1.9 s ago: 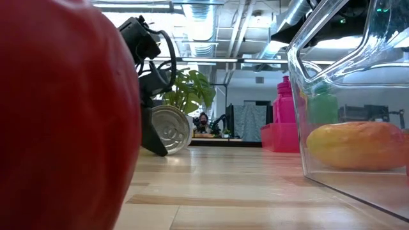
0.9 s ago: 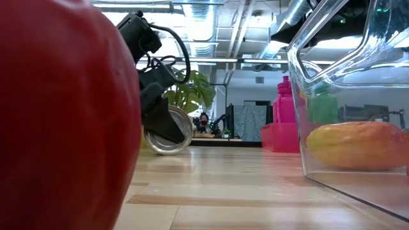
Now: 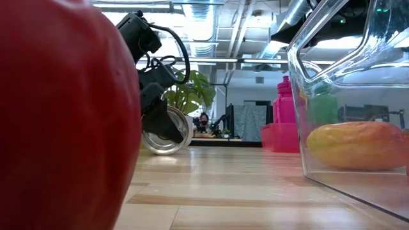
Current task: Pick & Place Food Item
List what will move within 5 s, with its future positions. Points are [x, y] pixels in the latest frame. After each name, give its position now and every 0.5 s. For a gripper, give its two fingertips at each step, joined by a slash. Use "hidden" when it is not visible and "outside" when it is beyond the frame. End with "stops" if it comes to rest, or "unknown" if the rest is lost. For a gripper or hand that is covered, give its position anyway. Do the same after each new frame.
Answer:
blue and pink labelled can: [165, 130] [167, 129] [177, 107] [190, 76] [196, 71] [208, 69] [209, 53] [208, 46] [207, 40] stops
robot's left gripper: [174, 139]/[177, 139] [174, 139]/[177, 139] [189, 125]/[194, 120] [203, 63]/[207, 48] [202, 73]/[209, 59] [221, 70]/[226, 53] [224, 59]/[228, 41] [223, 55]/[227, 38] [224, 46]/[228, 26] stops
robot's right gripper: [271, 38]/[271, 38] [271, 38]/[271, 38] [271, 38]/[271, 38] [271, 38]/[271, 38] [271, 34]/[271, 35] [271, 33]/[271, 33] [271, 32]/[271, 33] [269, 48]/[269, 49] [255, 49]/[255, 51] [246, 50]/[246, 57] [237, 37]/[238, 67]

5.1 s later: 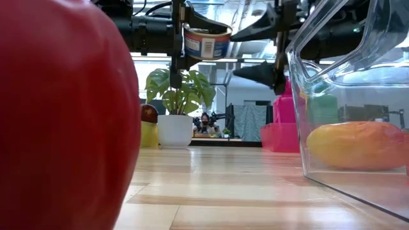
blue and pink labelled can: [207, 42] [206, 31] [207, 34] [207, 36] [208, 36] [212, 42] [213, 43] [213, 41] [215, 37] [256, 31] [321, 26]
robot's left gripper: [223, 46]/[227, 27] [224, 39]/[227, 20] [223, 42]/[227, 23] [223, 43]/[227, 24] [223, 43]/[227, 23] [224, 48]/[228, 27] [223, 50]/[229, 25] [223, 51]/[229, 24] [216, 16]/outside outside outside
robot's right gripper: [232, 40]/[234, 72] [226, 23]/[223, 58] [230, 10]/[223, 49] [220, 13]/[217, 48] [220, 18]/[217, 48] [219, 21]/[217, 50] [219, 26]/[218, 49] [219, 26]/[218, 48] [219, 25]/[218, 47] [238, 2]/[233, 36] outside/[292, 9]

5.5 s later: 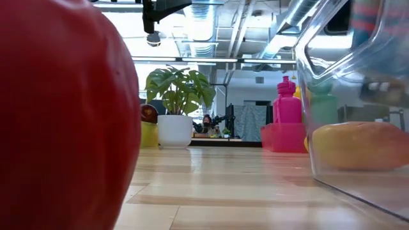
blue and pink labelled can: [386, 20] [405, 56] [392, 67] [387, 65] stops
clear plastic bin: [380, 105] [374, 105] [364, 105] stops
red labelled can: hidden [408, 158] [401, 164] stops
robot's right gripper: outside outside outside/[370, 68] outside/[357, 50] [348, 18]/[328, 48] [336, 12]/[322, 42] outside/[330, 27] outside/[328, 7] outside/[347, 15] outside outside/[408, 48]

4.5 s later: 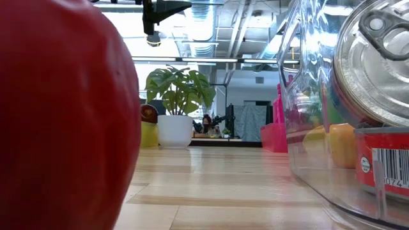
blue and pink labelled can: [387, 65] [386, 65] [380, 66] [381, 66] [381, 66] [382, 66] [386, 65] [389, 65] [383, 27] [389, 36] [396, 54]
robot's right gripper: outside outside/[408, 48] outside outside outside outside/[403, 39] outside/[408, 80] outside/[408, 71] outside outside outside

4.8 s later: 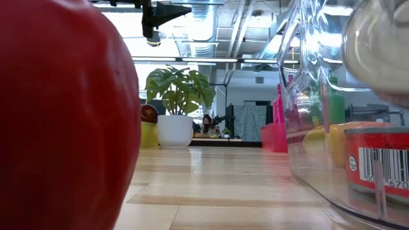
blue and pink labelled can: [396, 52] [398, 57] [398, 46] [398, 34] [382, 34] [379, 73] [382, 79] [395, 89] stops
robot's right gripper: outside outside outside outside outside/[408, 28] [396, 11]/[407, 69] outside outside outside outside [376, 40]/[365, 54]

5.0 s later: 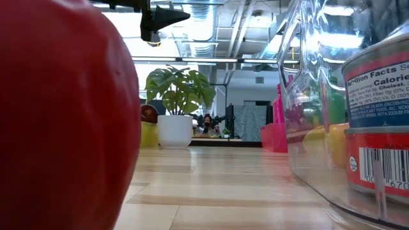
yellow-orange mango: [359, 146] [359, 146] [359, 146] [359, 146] [359, 146] [359, 146] [359, 146] [359, 146] [354, 145] [341, 145] [319, 143]
robot's left gripper: [192, 12]/outside [192, 12]/outside [192, 12]/outside [192, 8]/outside [192, 6]/outside [192, 7]/outside [190, 15]/outside [190, 17]/outside [190, 22]/[198, 3] stops
robot's right gripper: [376, 40]/[365, 54] [330, 48]/[327, 52] [320, 49]/[316, 50] [307, 50]/[307, 50] [336, 56]/[336, 56] [330, 79]/[329, 79] [341, 100]/[341, 100] [377, 116]/[377, 116] [387, 112]/[387, 112] [387, 126]/[387, 126] [349, 131]/[349, 131]

